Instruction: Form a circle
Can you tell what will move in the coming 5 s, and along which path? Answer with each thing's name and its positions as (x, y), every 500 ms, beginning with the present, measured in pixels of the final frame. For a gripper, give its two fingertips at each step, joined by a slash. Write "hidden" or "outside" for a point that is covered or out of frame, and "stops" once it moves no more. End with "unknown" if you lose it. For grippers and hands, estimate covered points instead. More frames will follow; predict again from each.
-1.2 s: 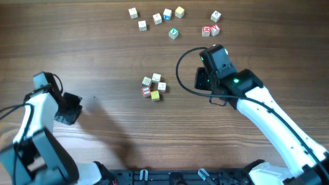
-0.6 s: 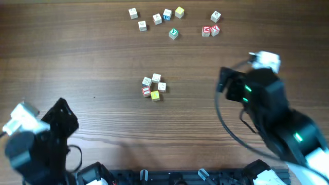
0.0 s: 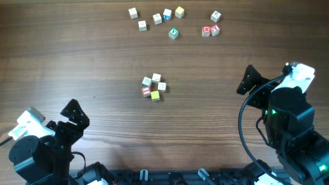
robot's left gripper: (54, 120)/(75, 100) (57, 123)/(77, 103) (57, 123)/(78, 103) (57, 123)/(78, 103) (57, 123)/(78, 103) (57, 123)/(78, 103) (57, 123)/(78, 103) (57, 123)/(78, 103) (58, 122)/(79, 103) (60, 117)/(82, 99) (94, 92)/(117, 86)
robot's right gripper: (249, 67)/(281, 78) (257, 65)/(290, 79) (254, 73)/(288, 85) (251, 78)/(284, 89) (262, 70)/(288, 77) (265, 94)/(296, 87) (243, 91)/(270, 88) (240, 93)/(267, 94) stops

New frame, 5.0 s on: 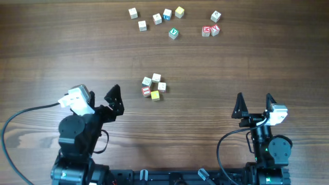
robot's left gripper: (94, 92)/(117, 86) (89, 105)/(112, 100) (81, 109)/(103, 100) (80, 102)/(101, 94) (76, 103)/(98, 94) (75, 103)/(98, 94) (75, 103)/(98, 94) (72, 104)/(95, 94) stops

